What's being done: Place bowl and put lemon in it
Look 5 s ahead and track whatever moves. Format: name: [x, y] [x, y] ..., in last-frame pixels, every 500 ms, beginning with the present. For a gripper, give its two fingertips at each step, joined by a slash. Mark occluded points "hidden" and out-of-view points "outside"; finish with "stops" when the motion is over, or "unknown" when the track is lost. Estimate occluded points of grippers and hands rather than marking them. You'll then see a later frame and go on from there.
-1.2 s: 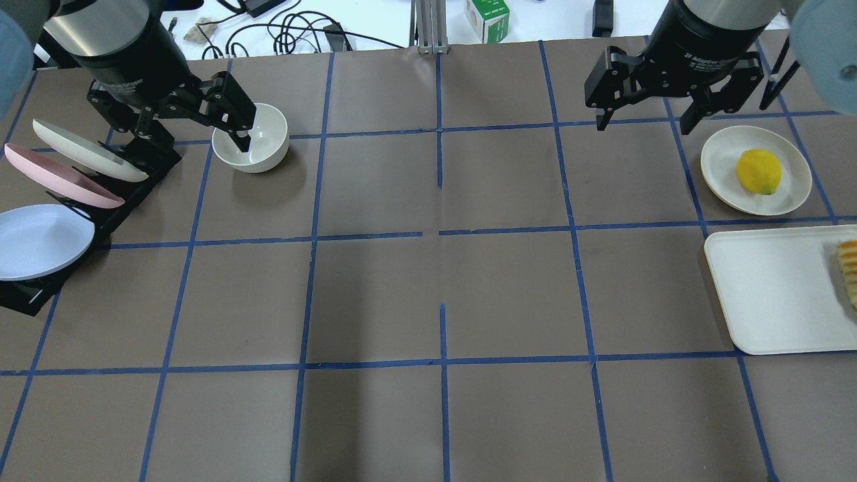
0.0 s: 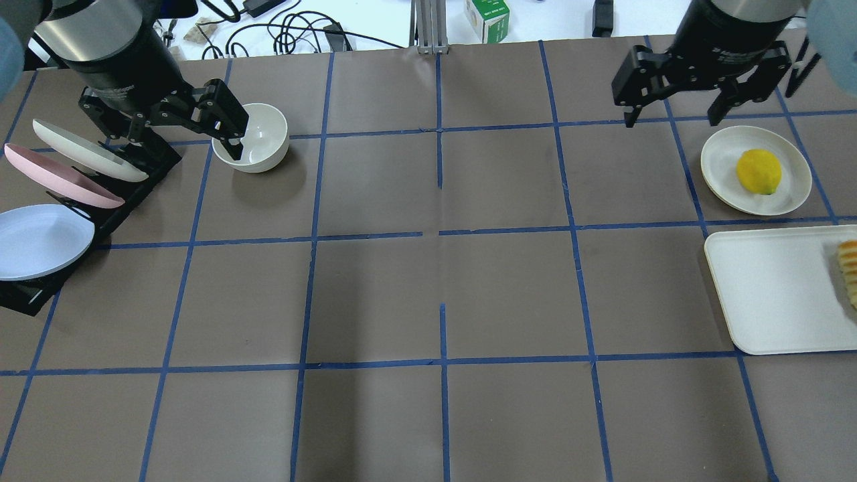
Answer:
white bowl: [250, 138] [250, 138] [250, 138] [250, 138] [251, 138] [254, 138] [276, 145] [353, 174] [413, 197] [434, 207] [435, 209]
yellow lemon: [759, 171] [759, 171] [759, 171] [759, 171] [760, 171] [765, 167] [772, 160] [787, 145] [745, 137] [613, 142] [565, 147]
robot's left gripper: [159, 156]/[225, 154] [169, 142]/[218, 141] [198, 145]/[238, 147] [208, 145]/[243, 146] [226, 148]/[232, 148] [226, 143]/[226, 143] [254, 142]/[254, 142] [346, 184]/[346, 184] [388, 212]/[388, 212] [399, 215]/[399, 215] [384, 201]/[400, 199]
robot's right gripper: [680, 120]/[756, 114] [807, 122]/outside [804, 134]/outside [745, 160]/[791, 155] [729, 171]/[769, 167] [737, 170]/[765, 167] [762, 146]/[795, 141] [770, 137]/[813, 131] [683, 139]/[729, 137] [573, 144]/[618, 145] [521, 149]/[565, 151]

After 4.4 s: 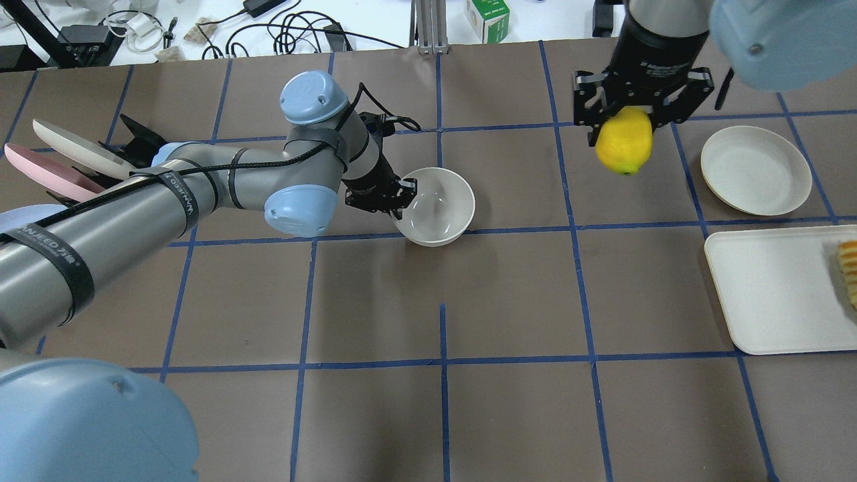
yellow lemon: [624, 141] [576, 145] [526, 146] [474, 167] [443, 198] [440, 209] [438, 218] stops
robot's left gripper: [397, 215]/[397, 215] [395, 208]/[401, 207] [316, 170]/[363, 166] [226, 148]/[286, 153] [203, 150]/[267, 154] [196, 148]/[261, 151] stops
robot's right gripper: [593, 142]/[638, 142] [528, 149]/[571, 150] [503, 140]/[544, 143] [447, 168]/[482, 169] [426, 200]/[456, 199] [420, 215]/[450, 214] [410, 205]/[458, 202] [425, 168]/[486, 167] [493, 154]/[564, 152] [577, 138]/[649, 133] [587, 149]/[659, 144]

